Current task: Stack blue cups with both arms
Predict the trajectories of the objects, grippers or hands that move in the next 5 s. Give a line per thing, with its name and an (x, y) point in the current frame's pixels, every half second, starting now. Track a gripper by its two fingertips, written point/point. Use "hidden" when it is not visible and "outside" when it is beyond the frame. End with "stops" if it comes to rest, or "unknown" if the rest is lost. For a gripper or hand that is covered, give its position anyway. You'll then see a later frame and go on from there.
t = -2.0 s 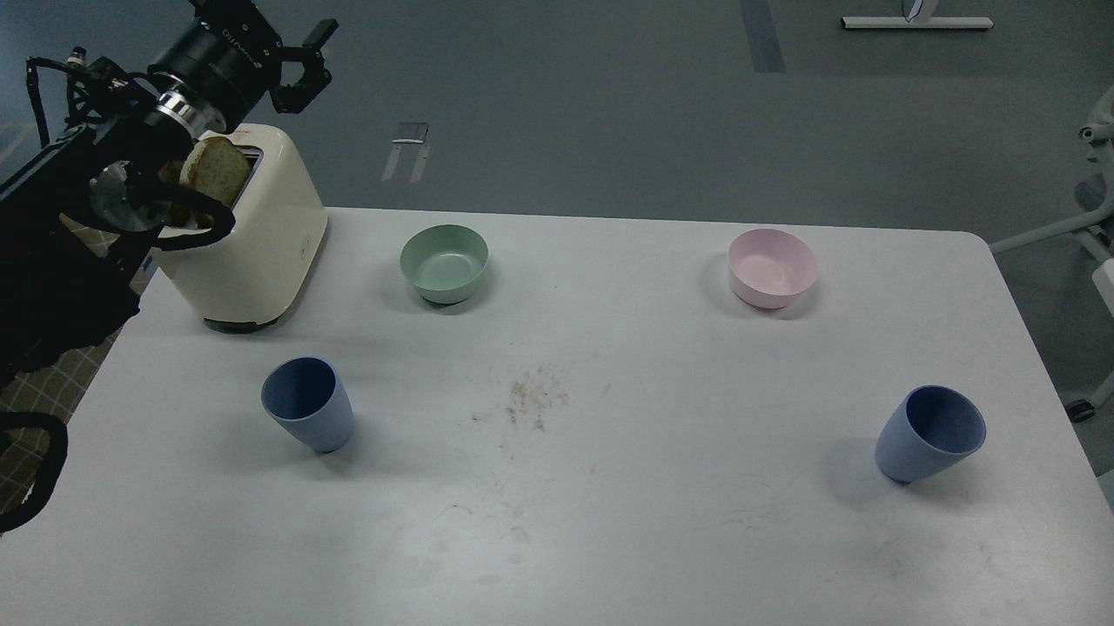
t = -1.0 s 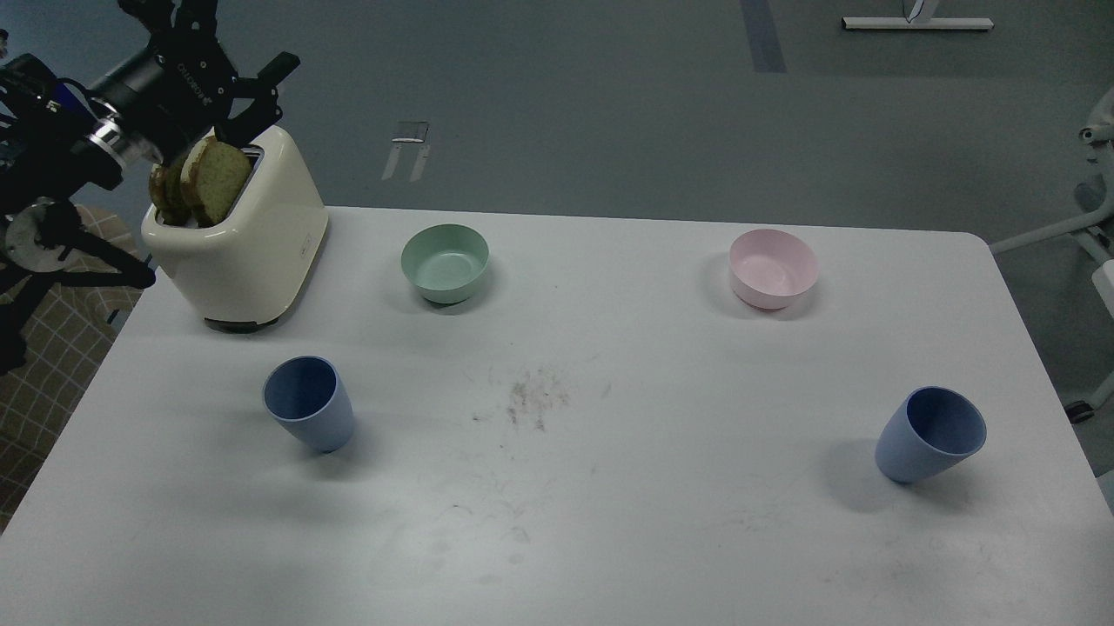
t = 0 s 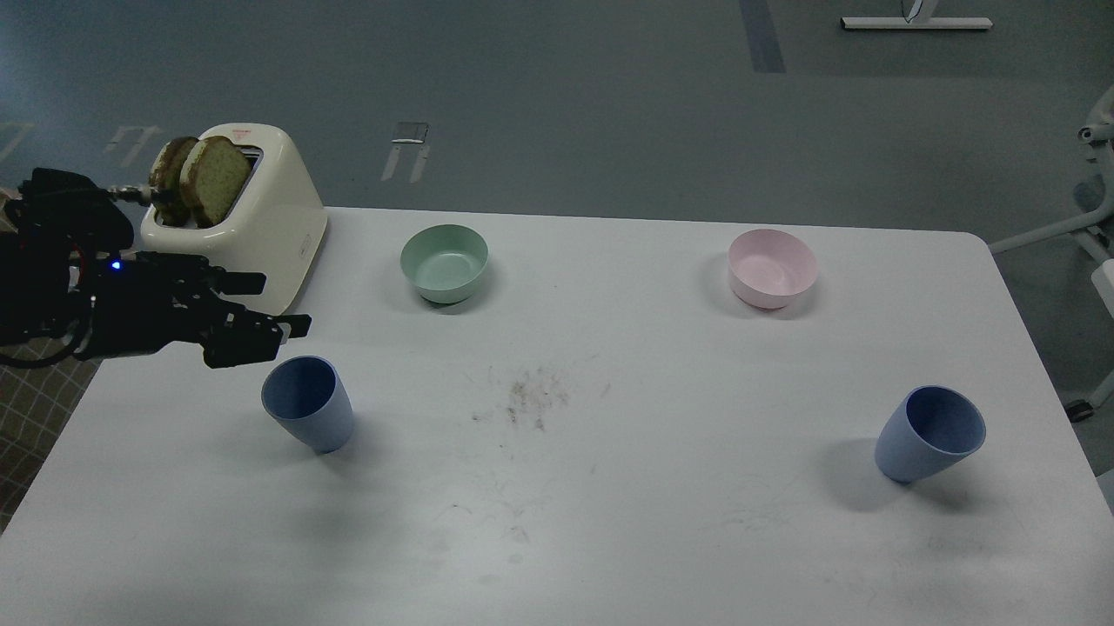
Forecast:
blue cup: (310, 403) (310, 403) (311, 405) (353, 362) (444, 311) (519, 342) (563, 362) stops
robot's left gripper: (310, 330)/(270, 292) (319, 366)/(286, 337) (293, 375)/(291, 373) (307, 355)/(307, 355) (488, 270)/(488, 270) (541, 323)/(541, 323) (558, 335)/(552, 327) (570, 350)/(538, 306) (515, 8)/(497, 62) outside outside/(343, 17)
robot's right gripper: outside outside outside outside outside outside outside outside outside outside (974, 313)/(1042, 318)

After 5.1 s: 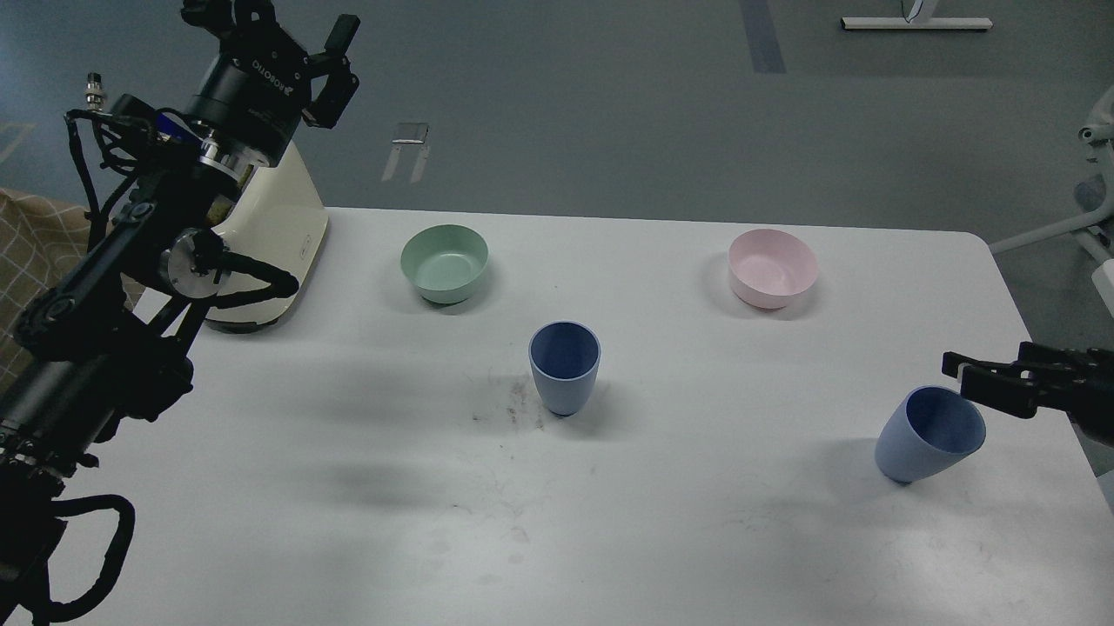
blue cup: (930, 435) (930, 435) (930, 435) (928, 431) (913, 370) (835, 175) (589, 223) (546, 295) (570, 293) (575, 316) (579, 338)
robot's left gripper: outside/(345, 15) outside/(356, 19) outside/(362, 20) outside/(369, 25) outside/(366, 27) outside/(369, 23) outside/(374, 23) stops
robot's right gripper: (955, 341)/(1023, 338) (923, 390)/(960, 386) (928, 396)/(967, 390) (931, 411)/(947, 409) (952, 385)/(952, 385) (884, 141)/(884, 141) (605, 209)/(605, 209) (569, 272)/(569, 272) (592, 271)/(592, 271) (597, 289)/(597, 289) (586, 300)/(610, 290)

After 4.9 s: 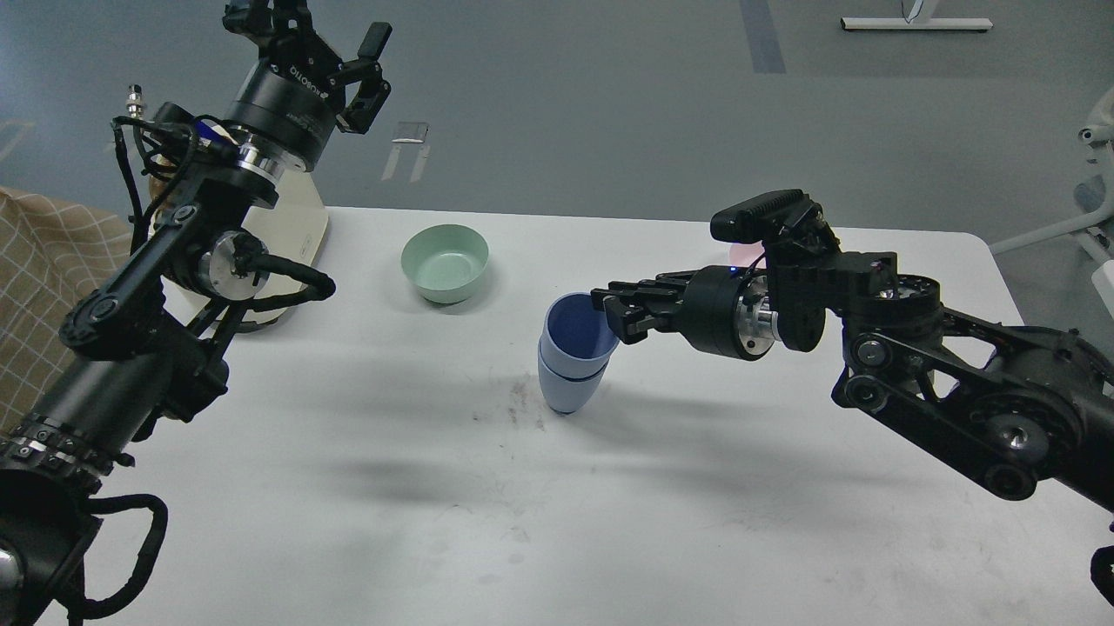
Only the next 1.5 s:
robot's left gripper: outside/(381, 22) outside/(383, 21) outside/(366, 2) outside
robot's right gripper: (588, 299)/(609, 290) (578, 251)/(638, 232) outside outside

